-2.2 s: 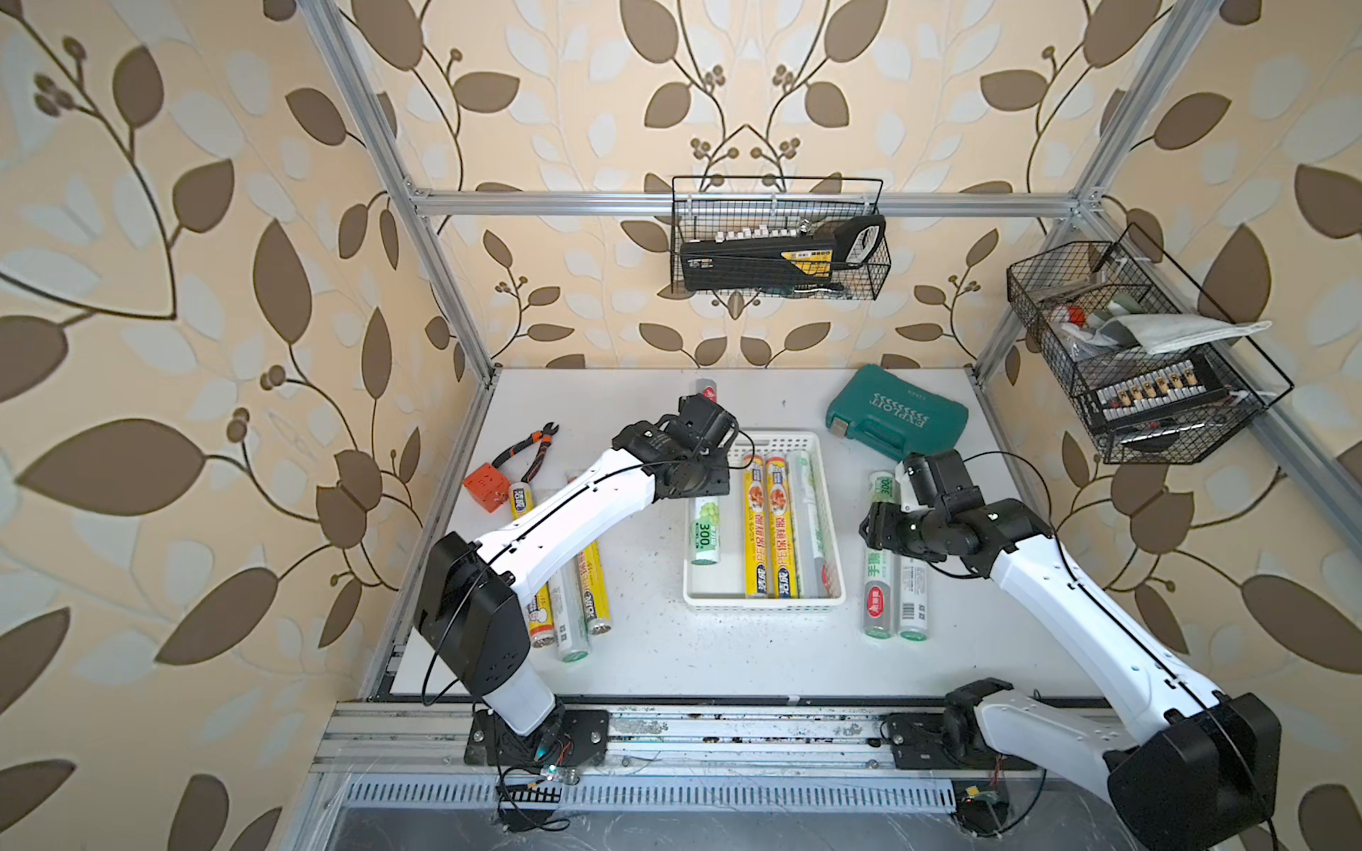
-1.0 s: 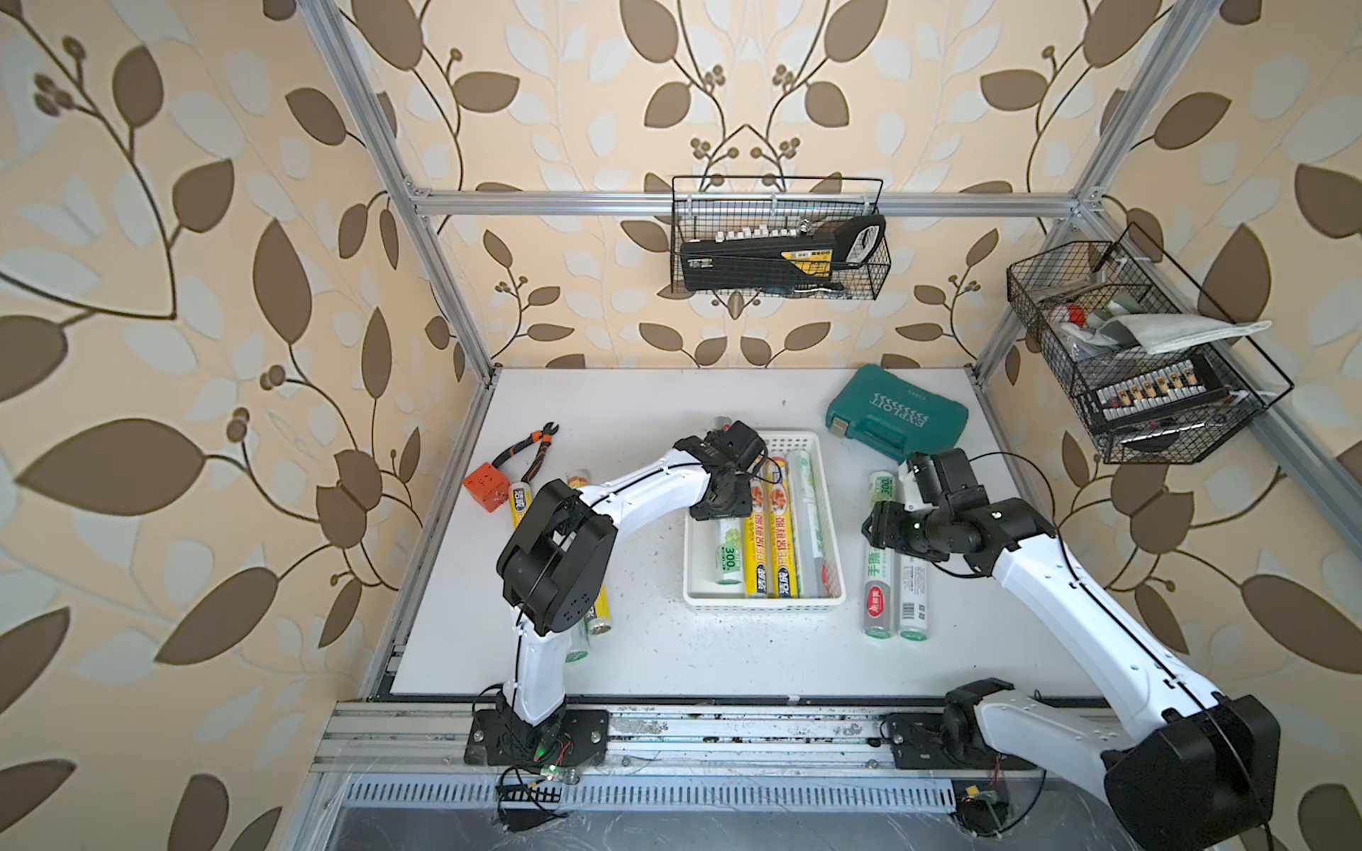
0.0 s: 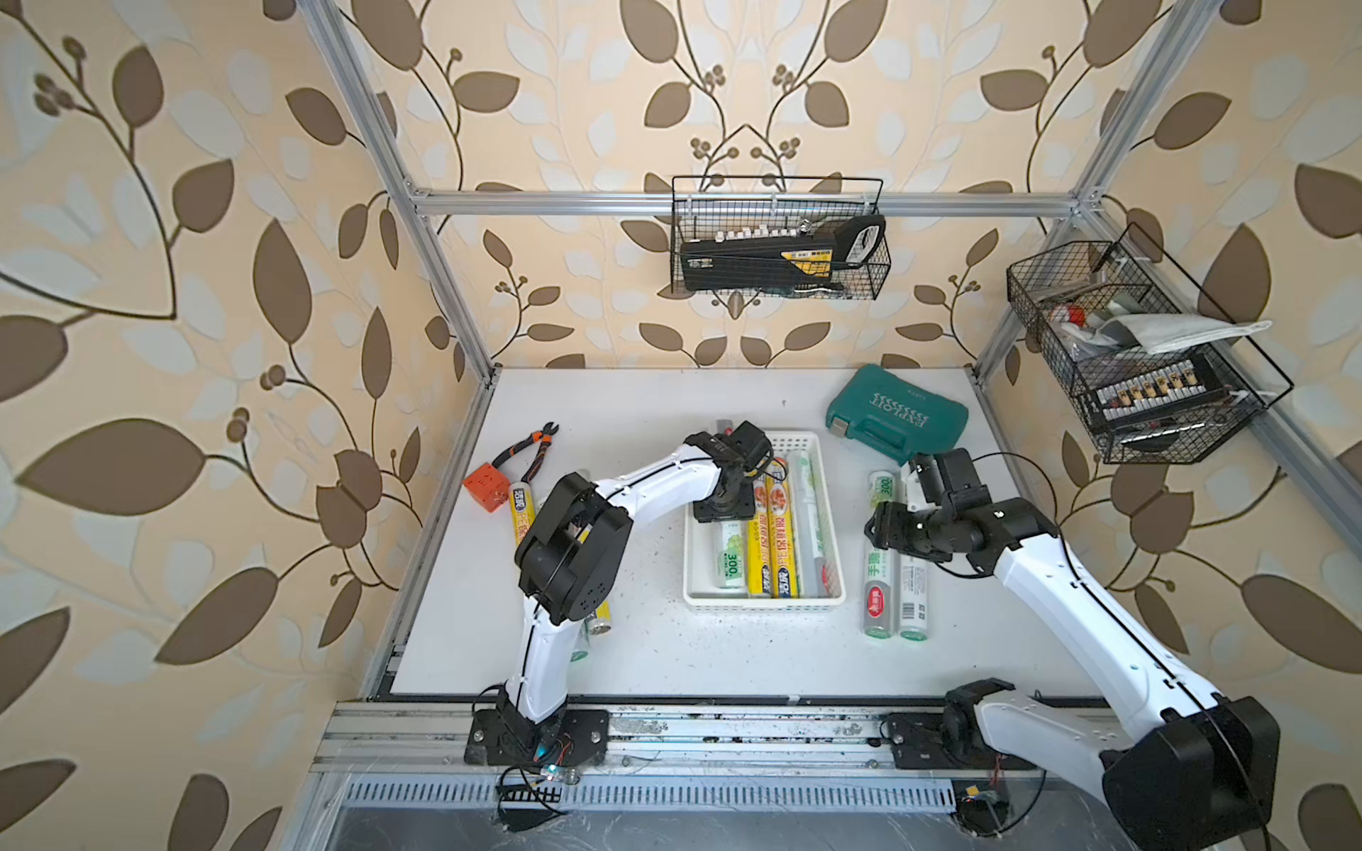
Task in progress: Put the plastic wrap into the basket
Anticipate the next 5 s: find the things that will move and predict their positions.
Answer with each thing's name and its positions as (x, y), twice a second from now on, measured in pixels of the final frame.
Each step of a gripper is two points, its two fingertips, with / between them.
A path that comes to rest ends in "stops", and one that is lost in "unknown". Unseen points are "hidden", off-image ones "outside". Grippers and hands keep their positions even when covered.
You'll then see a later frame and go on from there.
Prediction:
green plastic wrap roll with red logo: (879, 553) (879, 553) (879, 553) (879, 553) (879, 553) (879, 553) (879, 553) (876, 553) (866, 551) (868, 547) (843, 519)
left gripper: (715, 515)/(743, 515) (717, 528)/(747, 525) (714, 529)/(750, 525) (711, 523)/(754, 518) (709, 511)/(758, 506) (654, 511)/(703, 511) (576, 536)/(625, 543) (550, 550)/(600, 561) (541, 553)/(592, 564) stops
right gripper: (866, 532)/(900, 540) (864, 532)/(898, 540) (864, 533)/(898, 542) (864, 536)/(898, 544) (864, 538)/(898, 547) (863, 544)/(900, 552) (859, 547)/(899, 553) (856, 548)/(895, 553) (851, 545)/(887, 551) (853, 539)/(883, 543) (828, 516)/(858, 521)

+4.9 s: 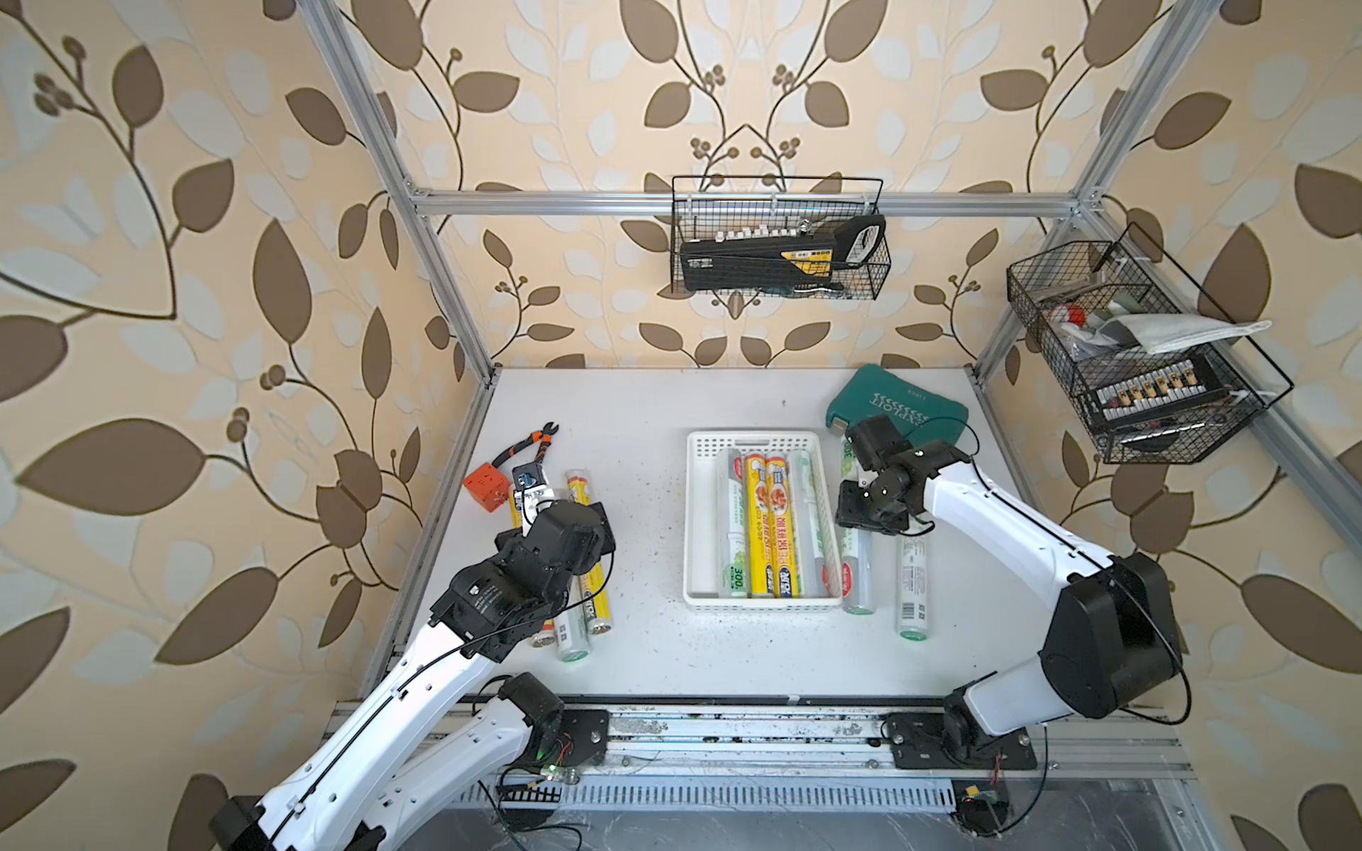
green plastic wrap roll with red logo: (855, 521) (792, 511) (738, 516) (715, 521) stops
left gripper: (538, 557)/(589, 568) (537, 557)/(588, 568) (536, 558)/(587, 568) (537, 560)/(588, 570) (542, 559)/(593, 569) (546, 557)/(598, 567) (547, 556)/(598, 567) (544, 557)/(595, 568) (547, 556)/(598, 566) (570, 548)/(619, 554) (592, 546)/(641, 543)
right gripper: (841, 519)/(870, 523) (778, 506)/(807, 510) (723, 508)/(752, 512) (700, 513)/(730, 517) (700, 511)/(730, 515) (698, 509)/(728, 514) (695, 511)/(728, 516) (701, 505)/(739, 510) (721, 493)/(760, 499) (753, 514)/(791, 520) (778, 542)/(816, 546)

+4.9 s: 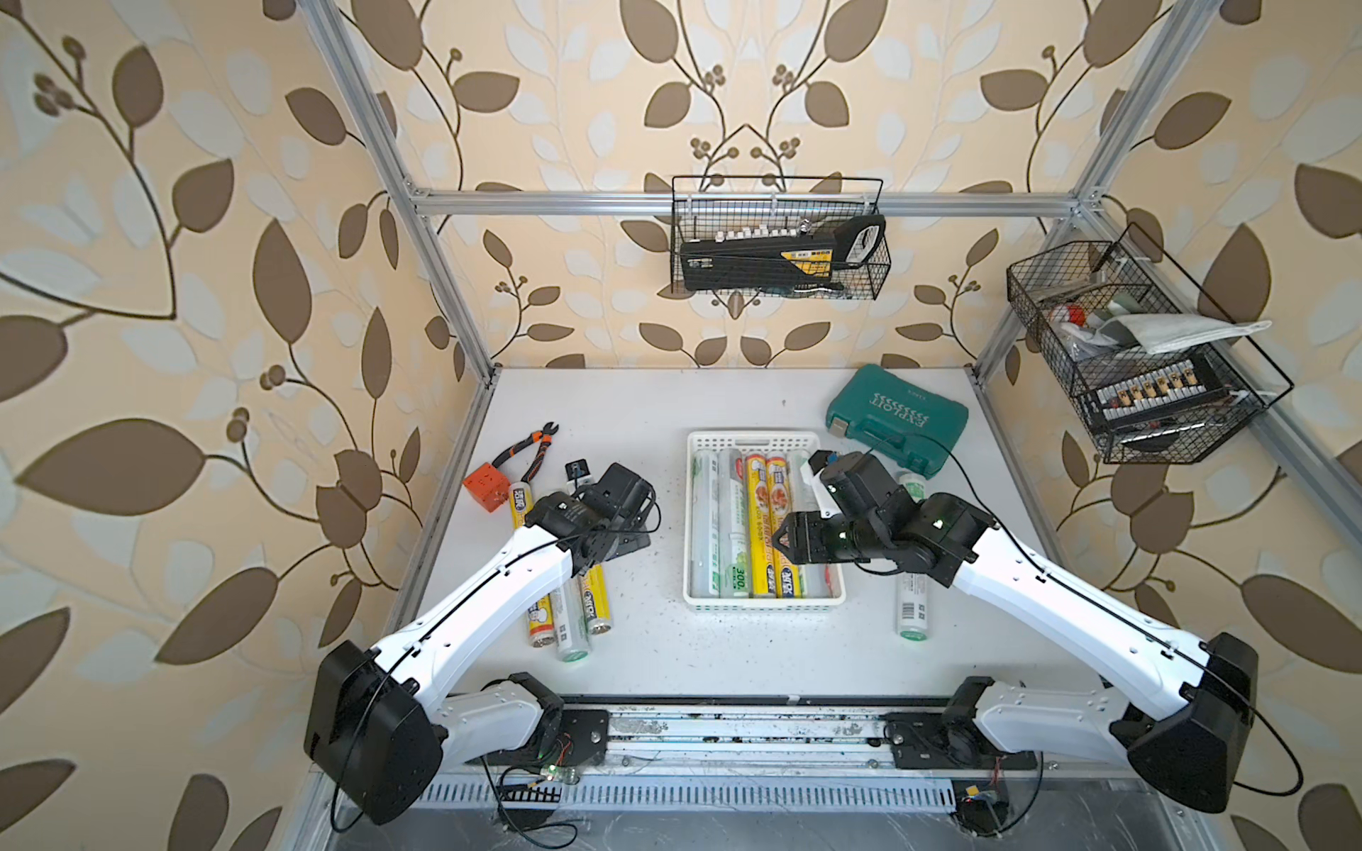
yellow plastic wrap roll: (587, 551) (587, 551) (587, 551) (611, 543) (613, 543) (620, 504) (685, 464) (710, 487) (719, 501) stops
left gripper: (594, 545)/(643, 543) (587, 553)/(634, 543) (592, 564)/(641, 551) (594, 564)/(641, 553) (602, 564)/(632, 557) (611, 530)/(639, 525) (677, 496)/(702, 494) (699, 513)/(725, 512) (706, 524)/(735, 524) stops
right gripper: (777, 543)/(815, 547) (781, 540)/(819, 545) (783, 538)/(821, 543) (783, 536)/(821, 540) (785, 534)/(824, 538) (804, 531)/(842, 535) (834, 525)/(872, 532) (841, 528)/(879, 534) stops

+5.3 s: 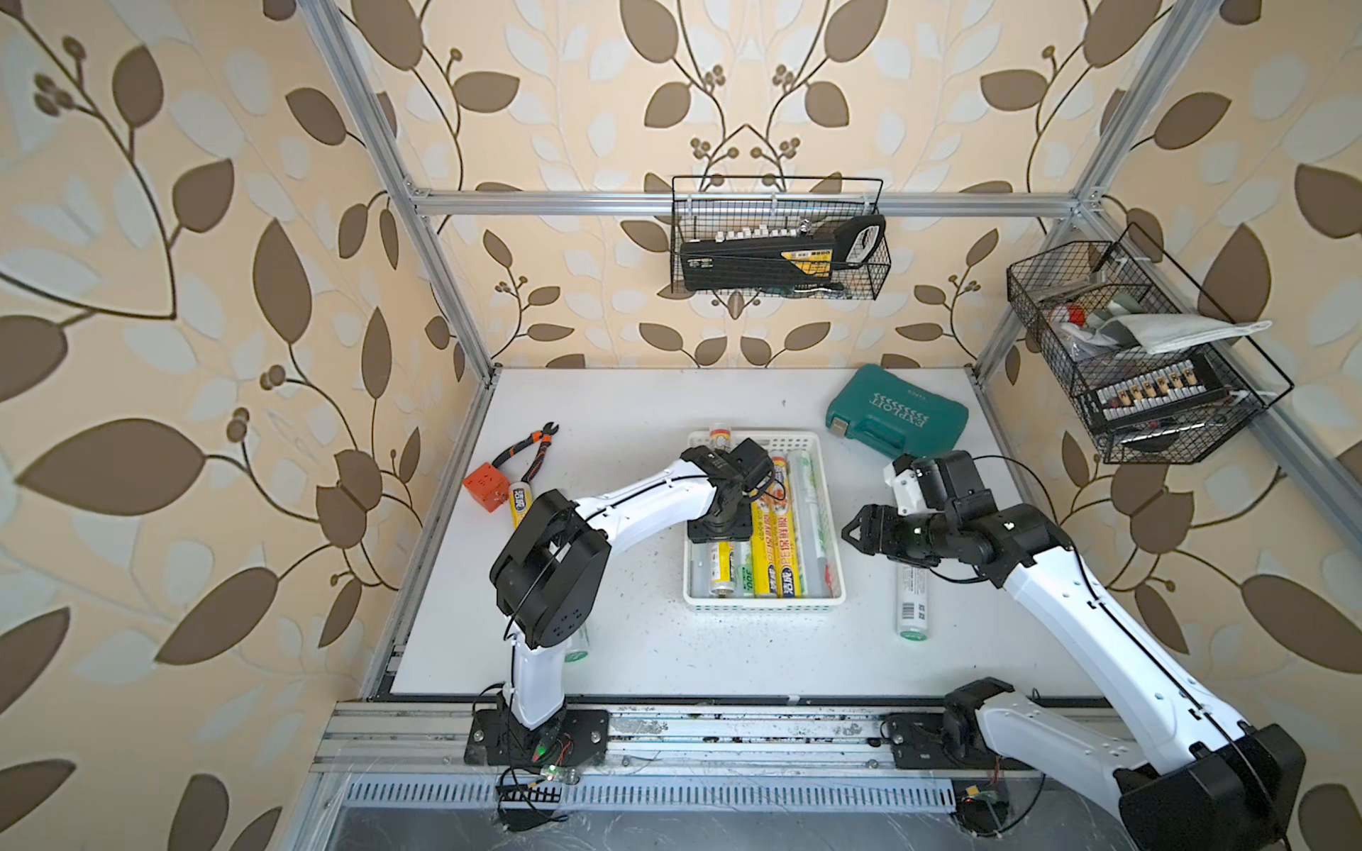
left gripper: (704, 536)/(743, 534) (694, 530)/(737, 528) (697, 529)/(734, 528) (705, 534)/(732, 534) (699, 538)/(735, 536) (694, 530)/(736, 528) (685, 520)/(732, 519) (644, 527)/(691, 530) (597, 542)/(645, 548) (587, 545)/(636, 551) (586, 546)/(635, 552)
right gripper: (843, 534)/(881, 540) (852, 536)/(890, 542) (857, 535)/(896, 542) (860, 534)/(898, 540) (860, 536)/(898, 542) (877, 537)/(914, 547) (896, 539)/(933, 552) (896, 544)/(934, 555) (891, 550)/(931, 559) stops

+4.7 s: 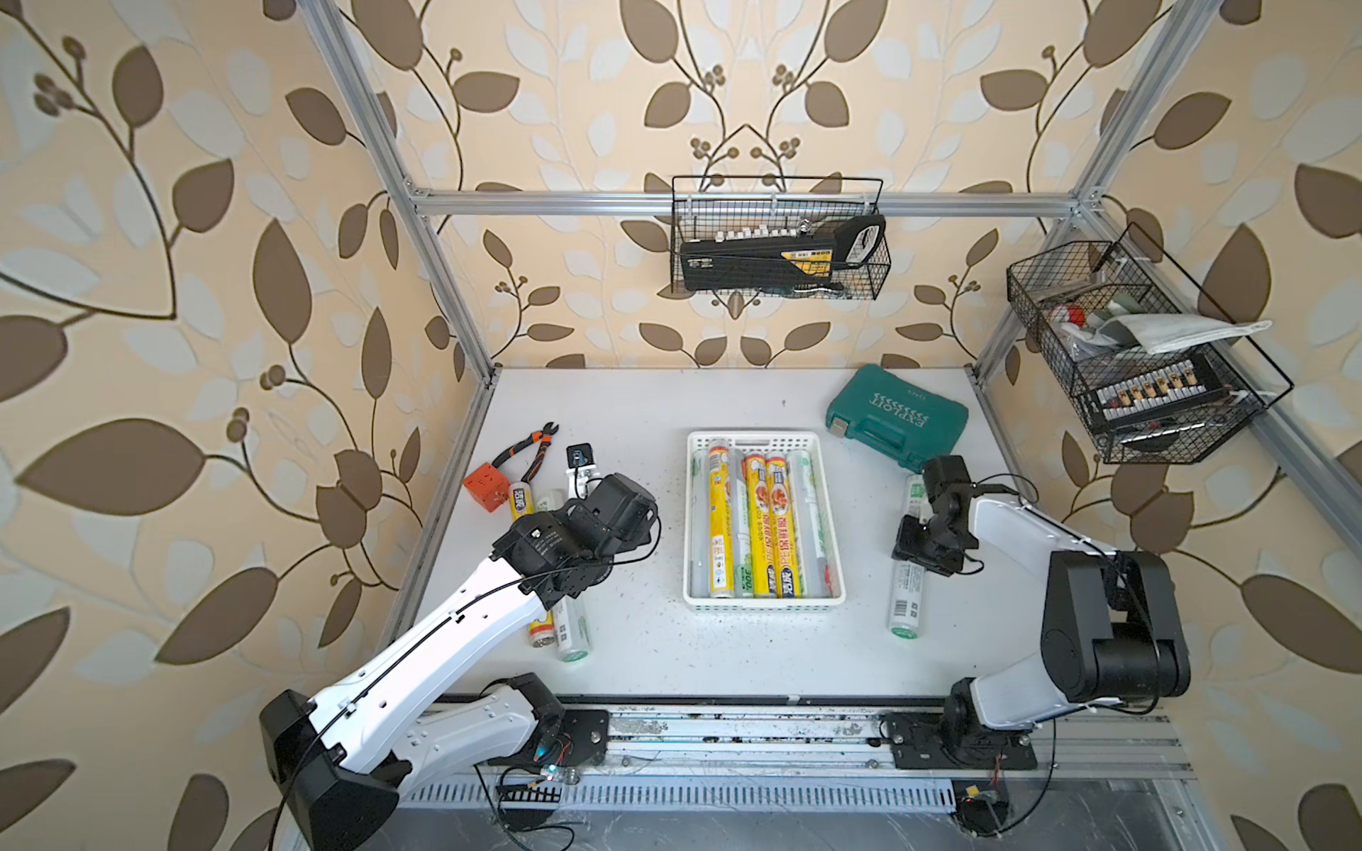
white and green plastic wrap roll: (911, 555) (907, 551) (853, 513) (813, 514) (777, 518) (760, 519) stops
left gripper: (587, 545)/(636, 551) (585, 547)/(634, 553) (579, 549)/(628, 555) (577, 549)/(626, 555) (578, 551)/(627, 557) (579, 551)/(628, 557) (579, 551)/(628, 557) (579, 551)/(628, 557) (572, 549)/(621, 555) (558, 564)/(604, 549) (562, 571)/(607, 551)
right gripper: (896, 553)/(926, 560) (892, 549)/(922, 555) (836, 517)/(868, 521) (796, 512)/(828, 516) (762, 516)/(792, 518) (745, 517)/(775, 519) (736, 514)/(773, 518) (734, 496)/(775, 500) (734, 506)/(775, 511) (741, 513)/(781, 517) (743, 517)/(783, 521)

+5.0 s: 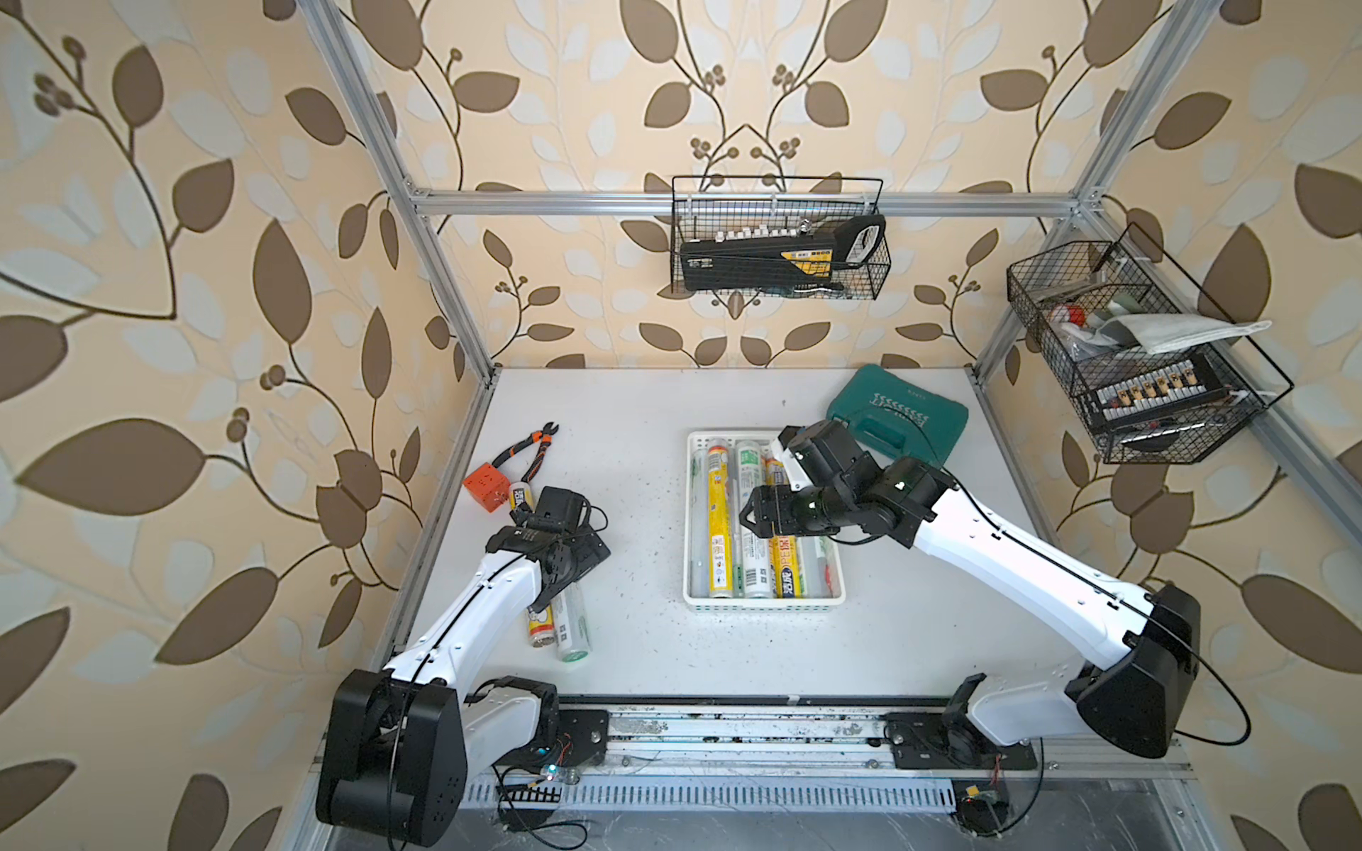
white and green plastic wrap roll: (564, 574) (570, 574) (580, 571) (591, 566) (608, 540) (690, 467) (771, 472) (798, 491) (800, 500) (802, 504) (800, 517)
left gripper: (562, 570)/(606, 551) (563, 575)/(609, 555) (567, 576)/(609, 560) (578, 575)/(610, 564) (598, 552)/(627, 544) (679, 488)/(707, 484) (758, 488)/(786, 485) (785, 504)/(813, 502) (787, 511)/(815, 508) (790, 515)/(817, 513) (783, 528)/(819, 525)
right gripper: (743, 517)/(783, 521) (743, 520)/(784, 524) (745, 521)/(785, 525) (751, 523)/(792, 528) (790, 523)/(829, 528) (847, 517)/(883, 528) (859, 519)/(894, 532) stops

